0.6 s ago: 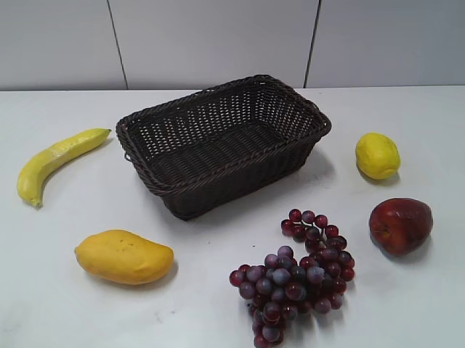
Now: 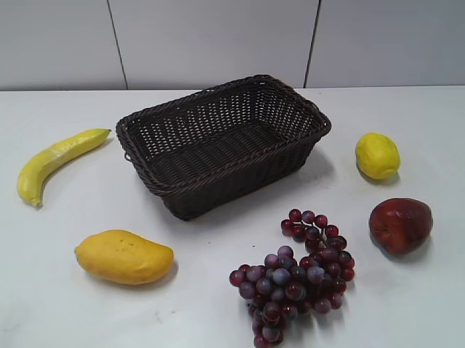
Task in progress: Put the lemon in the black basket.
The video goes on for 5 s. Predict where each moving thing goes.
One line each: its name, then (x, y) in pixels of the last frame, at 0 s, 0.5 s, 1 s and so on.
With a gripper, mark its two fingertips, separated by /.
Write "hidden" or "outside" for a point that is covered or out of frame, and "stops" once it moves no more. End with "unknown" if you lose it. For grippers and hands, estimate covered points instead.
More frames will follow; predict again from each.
yellow lemon: (378, 156) (378, 156) (378, 156) (378, 156) (378, 156) (371, 128) (321, 45) (222, 109) (220, 125) (218, 140) (219, 145)
robot's right gripper: outside outside/(331, 3) (452, 117)/outside (392, 101)/(436, 102) (364, 151)/(401, 151) (355, 153)/(387, 152) (288, 26)/(320, 26) (203, 116)/(231, 105) (210, 150)/(239, 134) (251, 88)/(280, 72) (391, 21)/(429, 13)

